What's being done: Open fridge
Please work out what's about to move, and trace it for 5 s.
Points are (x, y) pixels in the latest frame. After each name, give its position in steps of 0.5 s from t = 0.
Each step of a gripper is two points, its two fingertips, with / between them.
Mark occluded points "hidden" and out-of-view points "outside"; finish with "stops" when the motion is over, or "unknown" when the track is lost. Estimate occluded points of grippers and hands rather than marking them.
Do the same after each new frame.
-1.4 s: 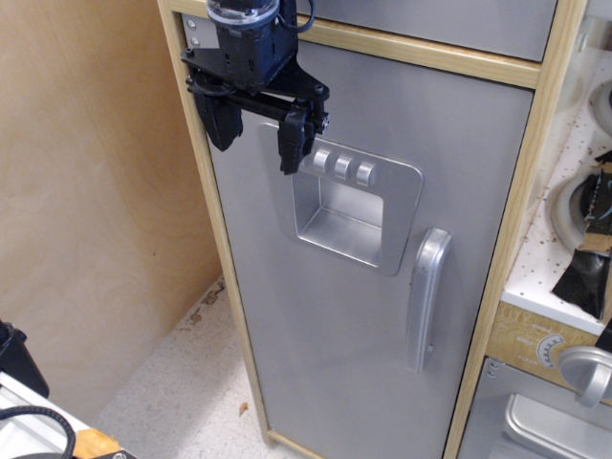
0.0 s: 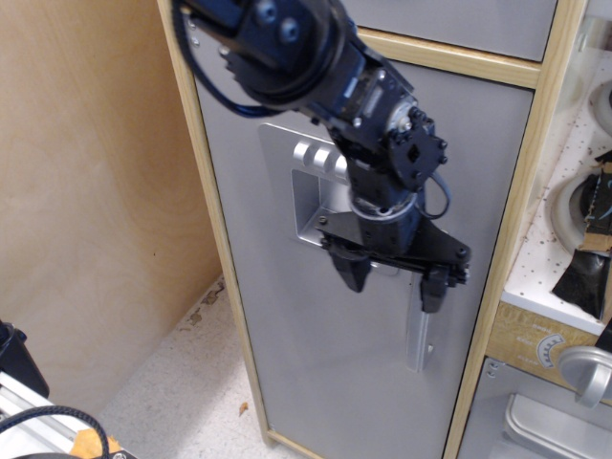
grey fridge door: (354, 251) (354, 251) (354, 251) (348, 259) (334, 273) (323, 281) (326, 279) (328, 277) (320, 282) (302, 290) (272, 299)
black robot gripper: (358, 291)/(429, 312) (382, 276)/(450, 297) (405, 284)/(440, 296) (384, 315)/(423, 328) (368, 392)/(433, 404) (424, 448)/(514, 450) (502, 402)/(585, 419) (507, 329)/(595, 353) (451, 310)/(539, 331) (393, 295)/(476, 312) (328, 260)/(405, 273)

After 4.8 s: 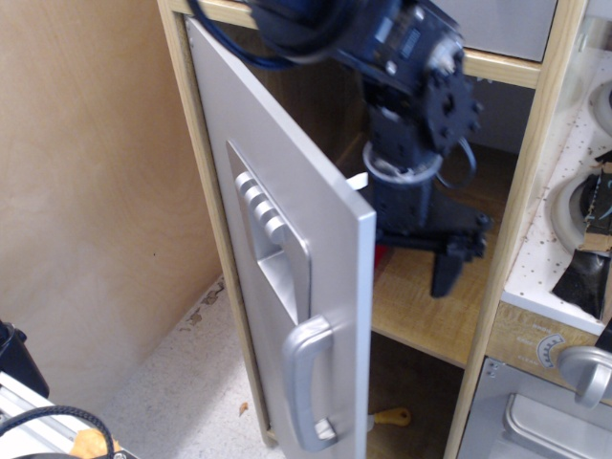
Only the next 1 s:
grey fridge door: (288, 296) (233, 304) (169, 306)
black robot gripper: (359, 281)/(438, 296) (279, 248)/(355, 261) (206, 233)/(278, 245)

